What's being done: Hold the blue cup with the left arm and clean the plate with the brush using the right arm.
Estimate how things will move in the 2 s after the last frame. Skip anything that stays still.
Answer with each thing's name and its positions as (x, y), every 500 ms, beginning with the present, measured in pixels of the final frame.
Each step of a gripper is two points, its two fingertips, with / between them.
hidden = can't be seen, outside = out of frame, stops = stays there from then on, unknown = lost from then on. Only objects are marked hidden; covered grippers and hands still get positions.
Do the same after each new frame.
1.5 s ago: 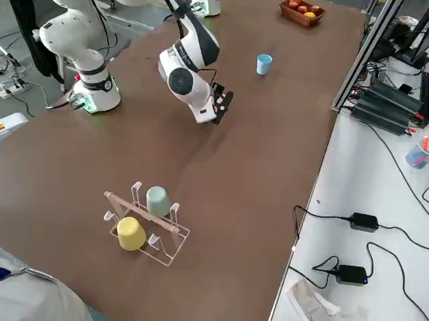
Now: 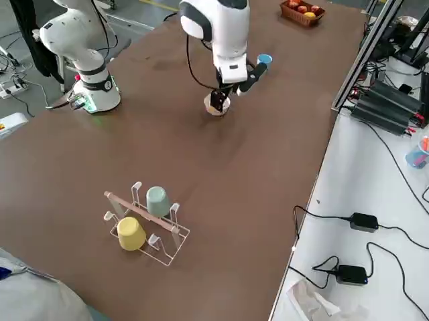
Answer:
robot's right gripper: (220, 109)/(235, 92) (225, 96)/(241, 81) (229, 85)/(245, 72) (230, 70)/(246, 58) (217, 53)/(234, 40)

